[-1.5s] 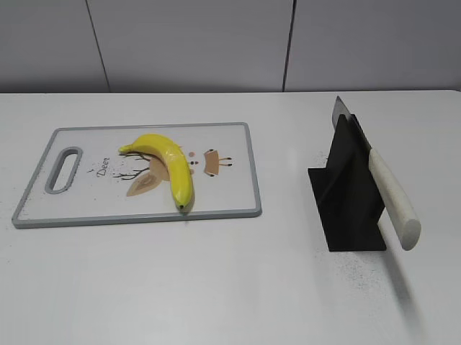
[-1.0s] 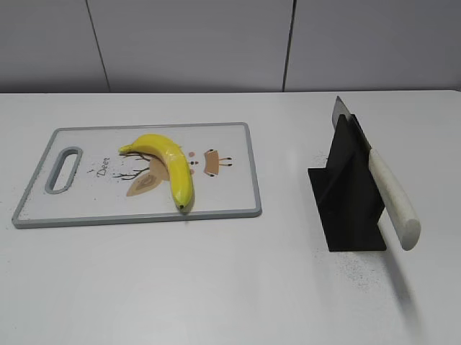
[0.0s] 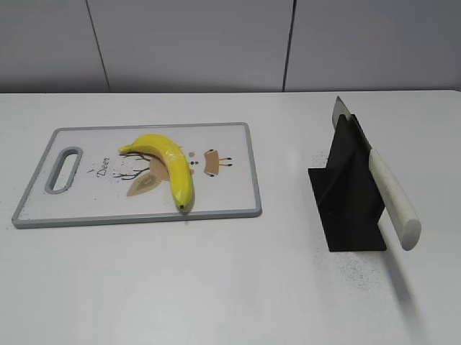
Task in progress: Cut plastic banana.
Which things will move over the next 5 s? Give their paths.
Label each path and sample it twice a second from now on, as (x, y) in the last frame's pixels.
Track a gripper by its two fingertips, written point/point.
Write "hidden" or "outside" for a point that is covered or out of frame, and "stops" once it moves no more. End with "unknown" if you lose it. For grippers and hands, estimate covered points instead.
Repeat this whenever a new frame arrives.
white-handled knife: (375, 170) (375, 170) (375, 170) (375, 170) (375, 170) (375, 170) (375, 170) (377, 166) (394, 132) (355, 71) (316, 10)
robot's right gripper: outside outside outside outside (436, 171)/outside (366, 204)/(420, 204) (373, 232)/(391, 233) (372, 223)/(390, 224) (386, 186)/(405, 188) (384, 85)/(401, 81) (336, 59)/(343, 50)

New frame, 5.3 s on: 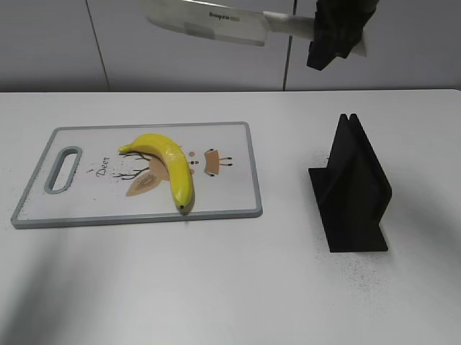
white-handled knife: (252, 26) (222, 55) (195, 73) (196, 80) (192, 142) (186, 111) (180, 76) (182, 73) (186, 73) (234, 65) (295, 54)
robot's left gripper: outside (103, 28)/(109, 70) (132, 65)/(134, 92) (142, 100)/(142, 100) (151, 178)/(151, 178) (140, 148)/(140, 148) (127, 102)/(127, 102) (131, 89)/(134, 108) (122, 50)/(136, 86) outside/(31, 23) outside
robot's right gripper: (308, 67)/(310, 57) (285, 90)/(284, 80) (260, 102)/(258, 93) (260, 98)/(258, 88) (252, 159)/(250, 151) (244, 130)/(243, 122) (245, 87)/(244, 77) (247, 90)/(246, 81) (247, 89)/(247, 80) (260, 52)/(265, 45) (308, 41)/(320, 37)

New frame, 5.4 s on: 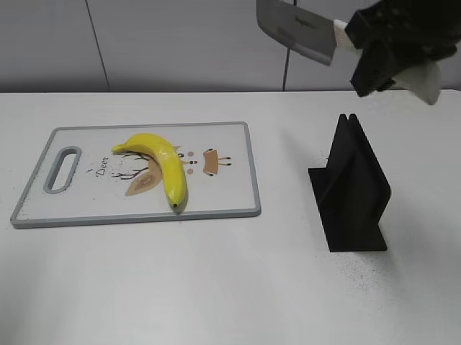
white-handled knife: (345, 45) (369, 80) (392, 115) (402, 140) (398, 145) (390, 154) (382, 170) (377, 175) stops
robot's right gripper: (358, 93)/(374, 90) (389, 163)/(407, 163) (394, 166)/(412, 168) (395, 186)/(413, 188) (389, 186)/(407, 188) (384, 197)/(401, 198) (378, 211)/(395, 212) (355, 194)/(409, 199) (388, 119)/(447, 116) outside outside

